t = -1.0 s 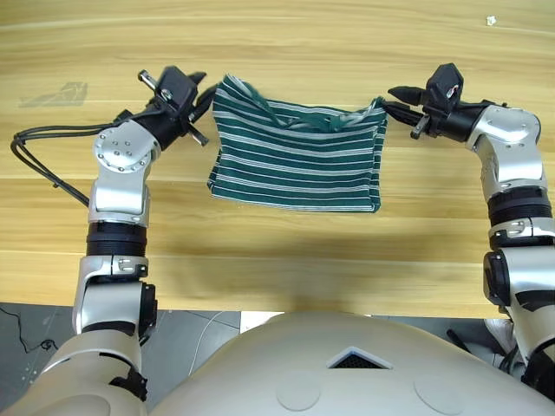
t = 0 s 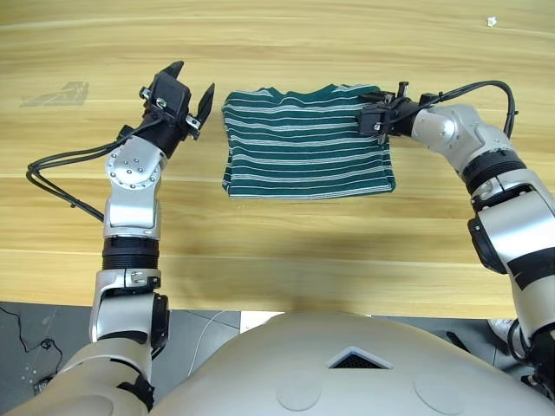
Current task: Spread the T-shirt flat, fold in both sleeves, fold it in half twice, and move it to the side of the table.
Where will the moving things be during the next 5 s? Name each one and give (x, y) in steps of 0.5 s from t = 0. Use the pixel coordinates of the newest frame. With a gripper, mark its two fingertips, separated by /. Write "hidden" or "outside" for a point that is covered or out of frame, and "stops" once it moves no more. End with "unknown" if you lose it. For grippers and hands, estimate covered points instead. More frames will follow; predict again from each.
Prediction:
green striped T-shirt: (307, 143) (345, 168) (325, 214) (307, 185) (300, 173) (300, 173) (301, 174) (301, 176) (302, 179) (302, 183) (302, 191)
left gripper: (183, 61)/(214, 83) (178, 66)/(209, 88) (199, 83)/(228, 105) (207, 89)/(234, 111) (217, 134)/(238, 163) (232, 192)/(241, 223) (253, 218)/(254, 246) (257, 227)/(257, 247) (248, 233)/(248, 244) (239, 225)/(239, 230) (229, 193)/(229, 198)
right gripper: (356, 117)/(357, 97) (402, 166)/(404, 152) (361, 254)/(355, 237) (332, 211)/(332, 188) (359, 160)/(372, 129) (380, 191)/(386, 165) (364, 235)/(360, 216) (361, 238)/(357, 224) (369, 236)/(367, 227) (375, 222)/(375, 217) (377, 193)/(377, 188)

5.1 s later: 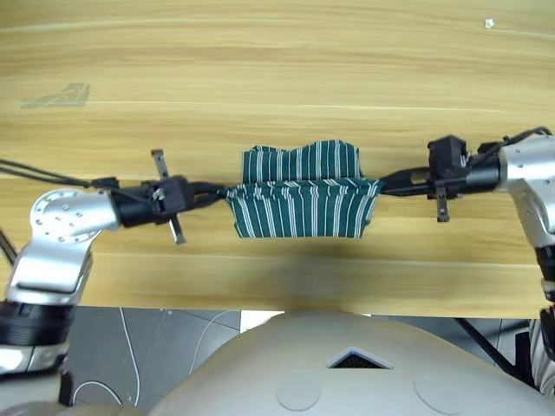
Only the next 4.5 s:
green striped T-shirt: (302, 192) (298, 174) (314, 161) (314, 161) (348, 166) (406, 174) (454, 197) stops
left gripper: (227, 186)/(227, 192) (235, 132)/(235, 138) (215, 88)/(232, 108) (167, 70)/(206, 84) (163, 76)/(209, 87) (189, 98)/(233, 110) (216, 112)/(258, 124) (213, 94)/(258, 107) (194, 55)/(244, 63) (200, 50)/(247, 60)
right gripper: (377, 187)/(377, 182) (368, 154)/(368, 148) (378, 117)/(384, 103) (330, 128)/(336, 112) (350, 139)/(358, 127) (415, 151)/(427, 148) (478, 161)/(489, 160) (502, 68)/(523, 71) (435, 58)/(454, 59) (427, 44)/(445, 45)

